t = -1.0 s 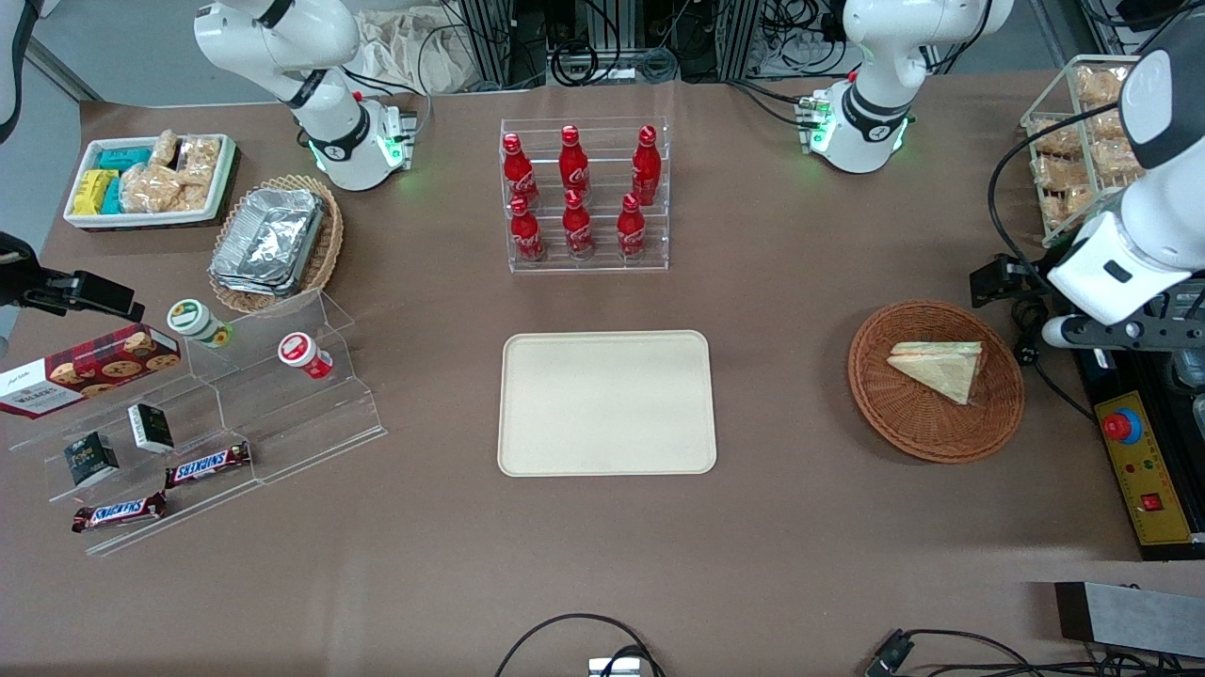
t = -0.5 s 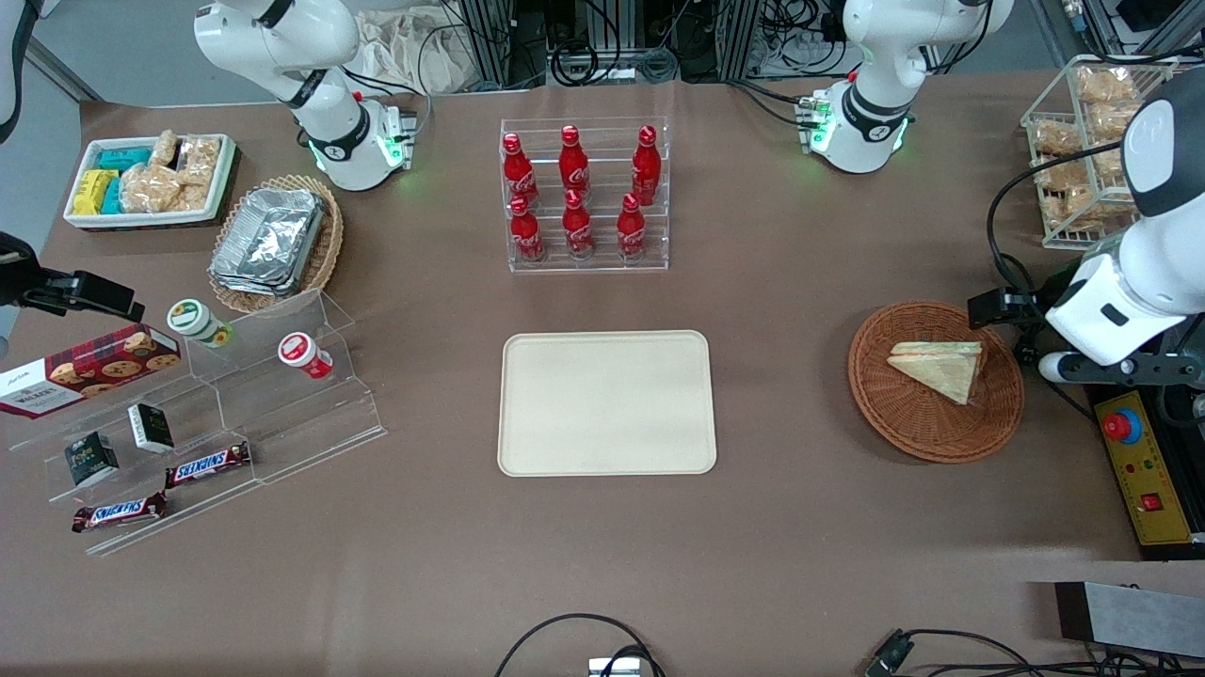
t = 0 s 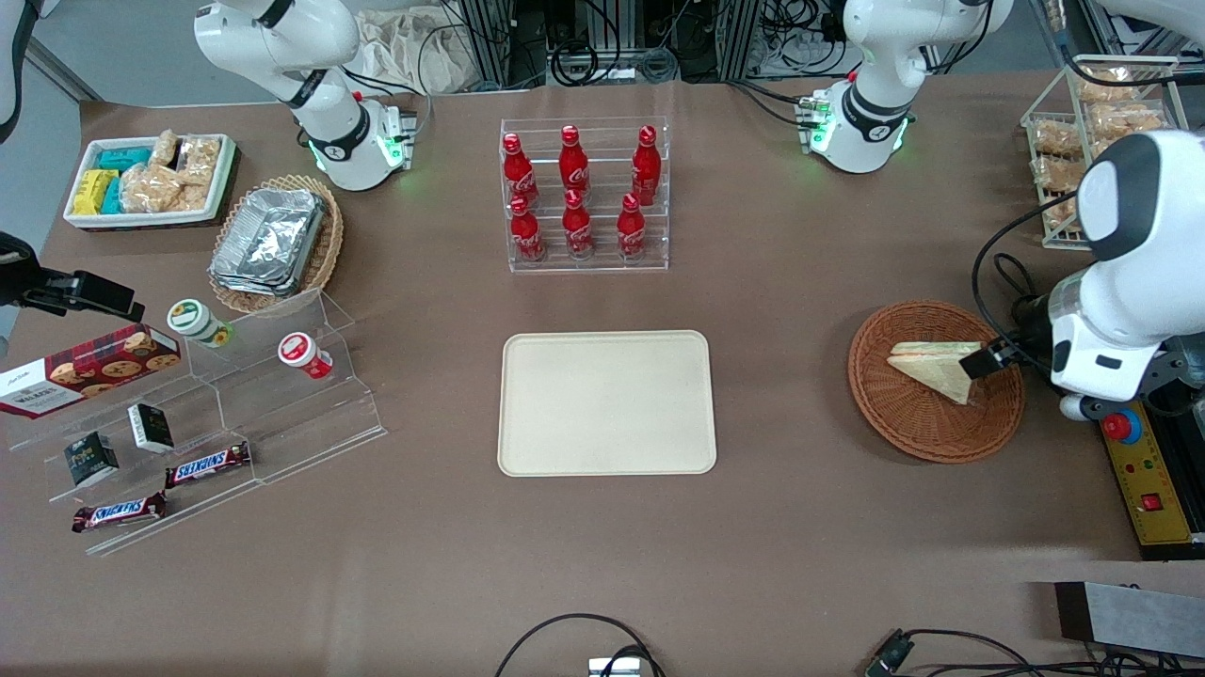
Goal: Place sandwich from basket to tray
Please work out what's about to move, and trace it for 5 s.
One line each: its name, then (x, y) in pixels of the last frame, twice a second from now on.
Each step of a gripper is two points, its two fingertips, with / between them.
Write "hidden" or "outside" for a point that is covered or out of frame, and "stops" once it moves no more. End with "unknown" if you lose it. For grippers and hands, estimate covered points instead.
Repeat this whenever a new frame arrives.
triangular wrapped sandwich: (941, 367) (941, 367) (941, 367) (941, 367) (941, 367) (941, 367) (942, 371) (930, 380) (907, 387) hidden hidden
gripper: (966, 366)/(1021, 335) (967, 376)/(1006, 340) (945, 376)/(978, 340) (958, 380)/(988, 340) (955, 374)/(984, 334) (941, 382)/(963, 347) (951, 382)/(961, 365) (965, 384)/(973, 374) (850, 383)/(863, 378) (702, 398)/(712, 396) (675, 406)/(689, 404)

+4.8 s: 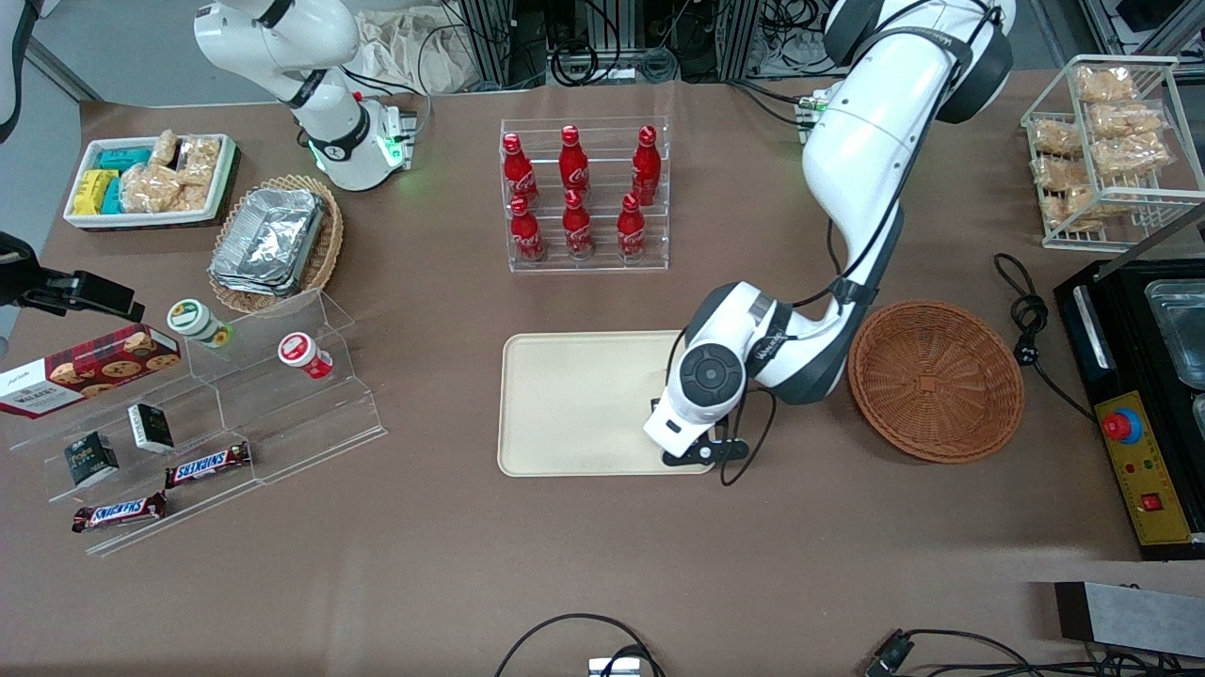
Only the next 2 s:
gripper: (686, 412)/(695, 410) (660, 409)/(699, 405) (710, 417)/(770, 405) (809, 363)/(874, 358) (909, 317)/(977, 323)

